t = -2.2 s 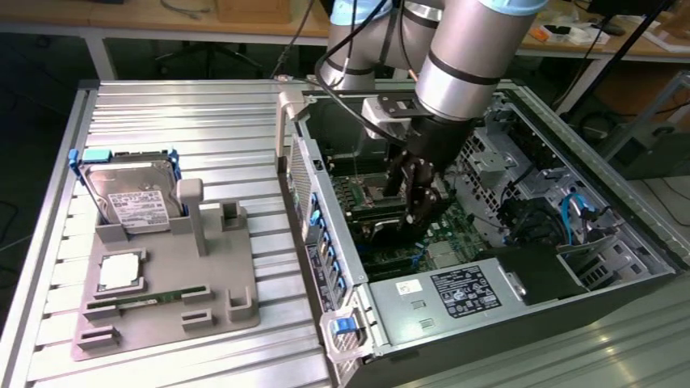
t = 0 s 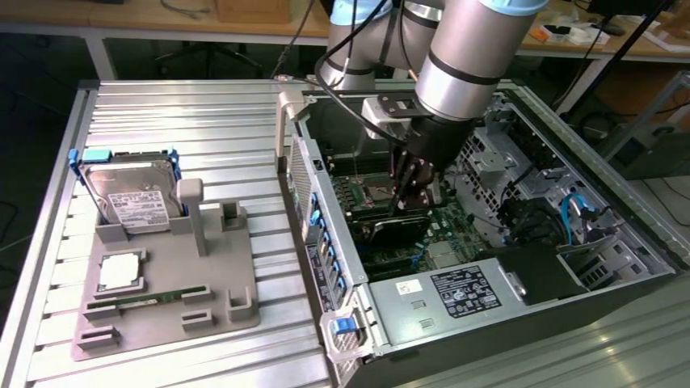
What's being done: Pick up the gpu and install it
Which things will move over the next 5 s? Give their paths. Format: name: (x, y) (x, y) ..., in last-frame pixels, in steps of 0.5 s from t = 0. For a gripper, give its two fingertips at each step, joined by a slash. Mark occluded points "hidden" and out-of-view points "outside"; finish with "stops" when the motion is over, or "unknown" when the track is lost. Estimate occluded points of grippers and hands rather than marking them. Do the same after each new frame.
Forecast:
gripper: (395, 211)/(395, 212) (395, 211)/(395, 212) (393, 214)/(393, 215) (388, 218)/(388, 219) (387, 219)/(387, 220) (387, 220)/(387, 220) (385, 211)/(385, 212) (375, 211)/(375, 211) (364, 211)/(364, 211) (356, 212)/(357, 212) (356, 212)/(357, 212)

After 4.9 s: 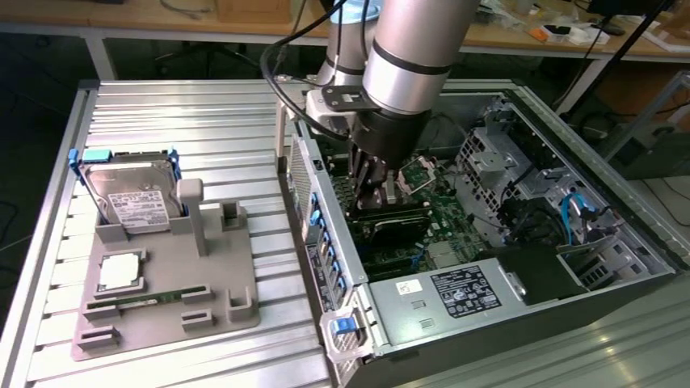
gripper: (356, 212)/(357, 212) (357, 211)/(357, 211) (357, 207)/(357, 207) (357, 207)/(357, 207) (357, 207)/(357, 207) (357, 206)/(357, 207) (354, 206)/(354, 206) (348, 206)/(348, 207) (345, 207)/(345, 207) (342, 208)/(343, 208) (340, 210)/(340, 210)

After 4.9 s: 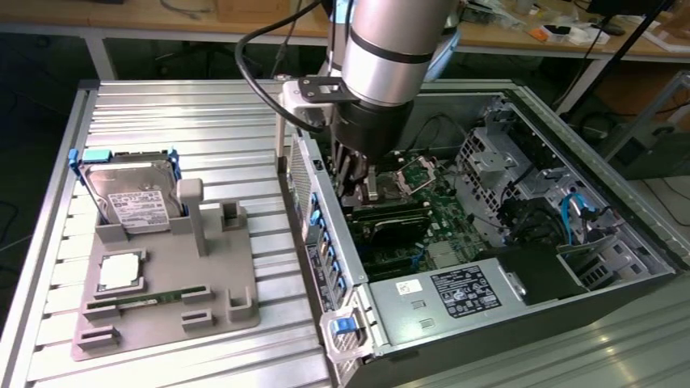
gripper: (341, 210)/(341, 210) (339, 211)/(339, 211) (338, 211)/(338, 212) (337, 212)/(337, 212) (336, 213)/(336, 213) (336, 213)/(336, 213) (340, 203)/(340, 203) (354, 198)/(355, 199) (372, 197)/(372, 197) (381, 196)/(381, 197) (393, 196)/(393, 196)

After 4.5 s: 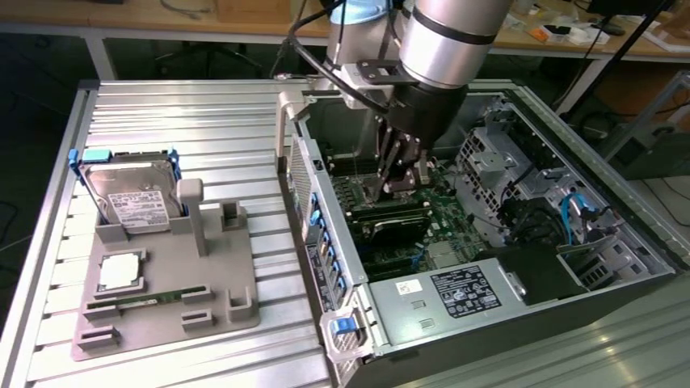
gripper: (381, 196)/(381, 197) (393, 196)/(393, 196) (401, 200)/(401, 200) (403, 203)/(403, 204) (400, 205)/(400, 205) (386, 208)/(387, 208) (373, 210)/(374, 210) (361, 212)/(361, 213) (349, 215)/(349, 215) (348, 216)/(348, 216) (344, 220)/(344, 221)

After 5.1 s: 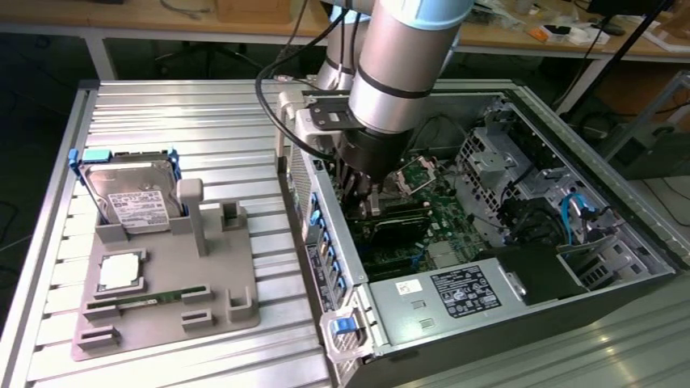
gripper: (344, 221)/(344, 221) (344, 219)/(344, 220) (347, 207)/(347, 207) (345, 205)/(345, 205) (341, 208)/(341, 209) (336, 210)/(336, 210) stops

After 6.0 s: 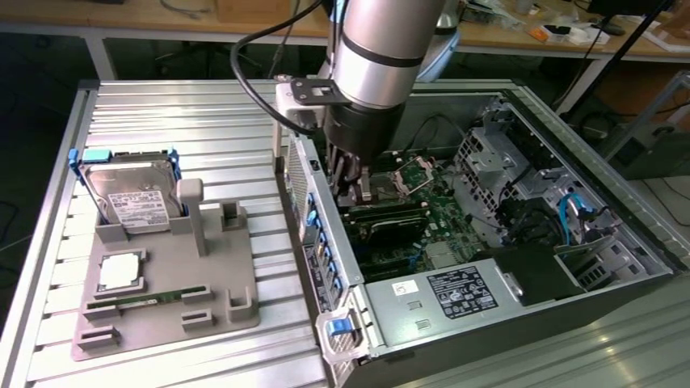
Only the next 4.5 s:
gripper: (333, 211)/(333, 211) (334, 214)/(334, 214) (335, 208)/(335, 208) (336, 208)/(336, 208) (338, 213)/(338, 213) (338, 215)/(338, 215) (337, 217)/(338, 218) (348, 213)/(348, 214) (361, 212)/(361, 213) (361, 212)/(361, 213)

